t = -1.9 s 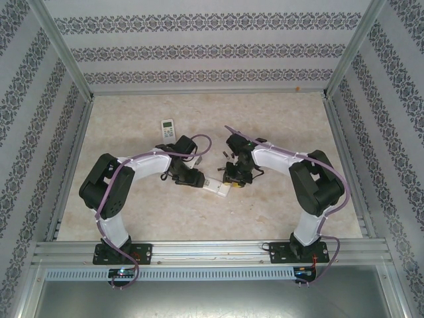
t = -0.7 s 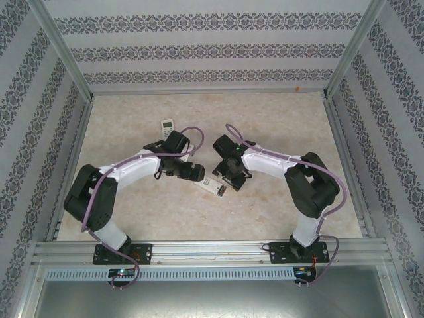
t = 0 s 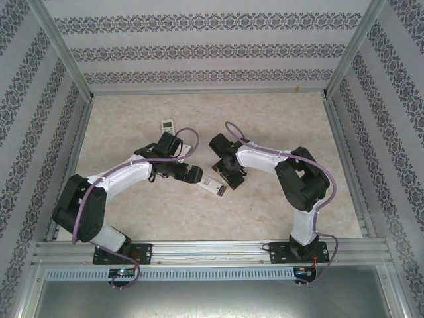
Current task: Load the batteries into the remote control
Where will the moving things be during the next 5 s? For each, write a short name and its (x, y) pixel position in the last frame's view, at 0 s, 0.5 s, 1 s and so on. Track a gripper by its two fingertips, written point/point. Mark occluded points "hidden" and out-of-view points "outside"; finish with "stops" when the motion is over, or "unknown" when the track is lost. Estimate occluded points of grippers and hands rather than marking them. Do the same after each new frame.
white battery cover: (226, 178) (241, 186) (242, 186) (243, 186) (243, 186) (241, 185) (240, 184) stops
robot's left gripper: (180, 171)/(199, 176) (181, 171)/(199, 177) (181, 171)/(200, 177) (181, 171)/(199, 177) (181, 171)/(199, 177) (181, 170)/(199, 176) (180, 170)/(200, 174) (182, 165)/(200, 171) (182, 161)/(199, 171) (180, 164)/(197, 174) (180, 165)/(197, 175)
robot's right gripper: (221, 173)/(232, 185) (230, 180)/(242, 189) (240, 173)/(257, 180) (235, 186)/(253, 181) (237, 188)/(249, 185) (244, 183)/(251, 193) (241, 159)/(252, 174) (247, 190)/(248, 167) (244, 191)/(237, 171) (242, 189)/(236, 176) (240, 190)/(235, 179)

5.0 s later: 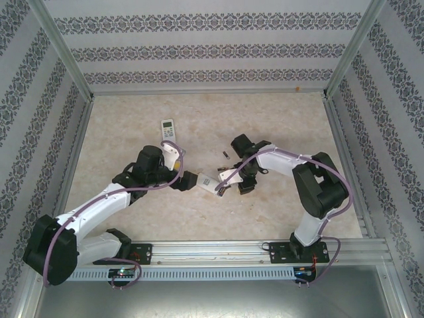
white battery cover: (237, 184) hidden hidden hidden hidden hidden hidden (221, 191) stops
robot's left gripper: (179, 165)/(197, 176) (173, 165)/(192, 173) (165, 163)/(185, 165) (164, 163)/(185, 165) (164, 164)/(185, 165) (164, 165)/(184, 166) (165, 165)/(185, 167) (182, 162)/(197, 163) (188, 175)/(199, 175) (192, 181)/(200, 180) (193, 182)/(200, 182)
robot's right gripper: (240, 190)/(235, 180) (226, 192)/(226, 179) (214, 186)/(221, 176) (214, 189)/(222, 179) (216, 193)/(224, 183) (216, 194)/(225, 183) (215, 192)/(225, 180) (225, 191)/(238, 193) (221, 190)/(230, 193) (220, 192)/(229, 195) (219, 193)/(228, 195)

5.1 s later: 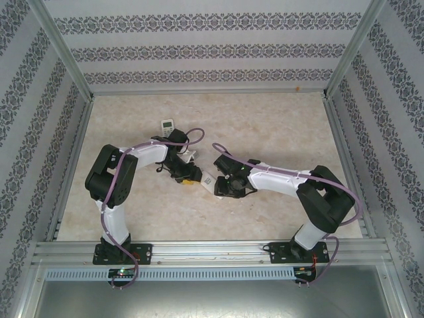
white remote control: (210, 184) (210, 184) (210, 184) hidden hidden hidden (205, 191) stops
robot's left gripper: (193, 183)/(200, 182) (192, 184)/(199, 183) (192, 184)/(199, 183) (192, 184)/(199, 183) (192, 184)/(199, 183) (185, 174)/(199, 173) (185, 180)/(200, 178) (184, 168)/(198, 170) (177, 176)/(192, 176) stops
robot's right gripper: (219, 193)/(227, 195) (218, 194)/(226, 195) (218, 196)/(224, 197) (218, 199)/(222, 199) (212, 207)/(217, 207) (223, 194)/(228, 194) (224, 185)/(234, 185) (225, 164)/(241, 153) (226, 193)/(224, 171) (225, 197)/(219, 179) (224, 197)/(218, 184)

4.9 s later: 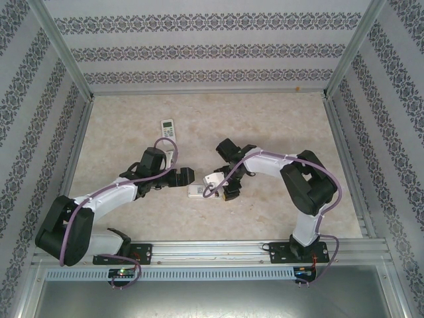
robot's left gripper: (177, 177)/(193, 176) (174, 179)/(192, 178) (172, 182)/(190, 182) (171, 183)/(189, 182) (171, 183)/(189, 182) (171, 183)/(189, 183) (173, 186)/(189, 185) (181, 190)/(194, 191) stops
robot's right gripper: (224, 197)/(218, 183) (224, 196)/(219, 185) (219, 196)/(218, 184) (218, 195)/(220, 182) (218, 199)/(219, 186) (218, 201)/(220, 187) (217, 195)/(222, 180) (219, 190)/(230, 188) (218, 187)/(227, 187) (217, 183)/(227, 184) (214, 185)/(228, 187)

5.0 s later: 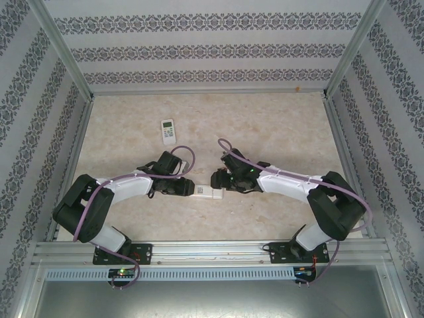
white remote control: (205, 191) (205, 191) (205, 191) (205, 191) (205, 191) (205, 191) (205, 191) (205, 191) (204, 192) (188, 190) (154, 172)
white battery cover: (218, 192) (218, 192) (218, 192) (218, 192) (218, 192) (217, 192) (217, 193) (216, 194) (213, 196) (196, 198) (158, 183)
robot's left gripper: (184, 190)/(192, 191) (184, 190)/(192, 191) (184, 190)/(193, 191) (184, 190)/(193, 191) (184, 190)/(193, 191) (186, 191)/(194, 191) (186, 189)/(196, 188) (170, 182)/(185, 179) (165, 188)/(177, 179) (175, 185)/(178, 181) (159, 167)/(162, 166)
robot's right gripper: (214, 183)/(228, 185) (214, 187)/(226, 189) (213, 187)/(226, 190) (216, 184)/(227, 186) (219, 189)/(225, 190) (217, 190)/(221, 191) (211, 188)/(222, 188) (207, 200)/(220, 182) (205, 197)/(210, 188) (182, 196)/(189, 190) (182, 184)/(198, 176)

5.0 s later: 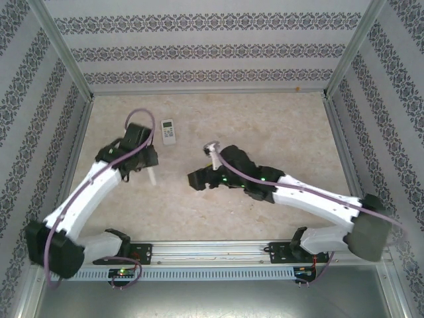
white remote control: (150, 169) hidden hidden hidden hidden (130, 154) hidden hidden hidden hidden hidden
white remote control: (168, 132) (168, 132) (168, 132) (170, 131) (173, 129) (178, 118) (193, 113) (211, 114) (213, 131) (212, 140) (206, 142)
robot's left gripper: (147, 157)/(151, 157) (120, 143)/(123, 144) (130, 144)/(140, 147) (152, 129)/(170, 125) (166, 126)/(178, 125) (173, 126)/(183, 124) (190, 105)/(193, 101) (212, 109)/(212, 105) (193, 121)/(203, 116) (209, 143)/(212, 142) (202, 141)/(203, 141)
robot's right gripper: (189, 176)/(205, 168) (216, 178)/(236, 172) (233, 174)/(253, 173) (236, 175)/(256, 175) (236, 174)/(256, 174) (240, 168)/(260, 169) (217, 137)/(226, 140) (201, 131)/(204, 133) (219, 144)/(227, 140) (206, 163)/(215, 156) (219, 160)/(235, 161)

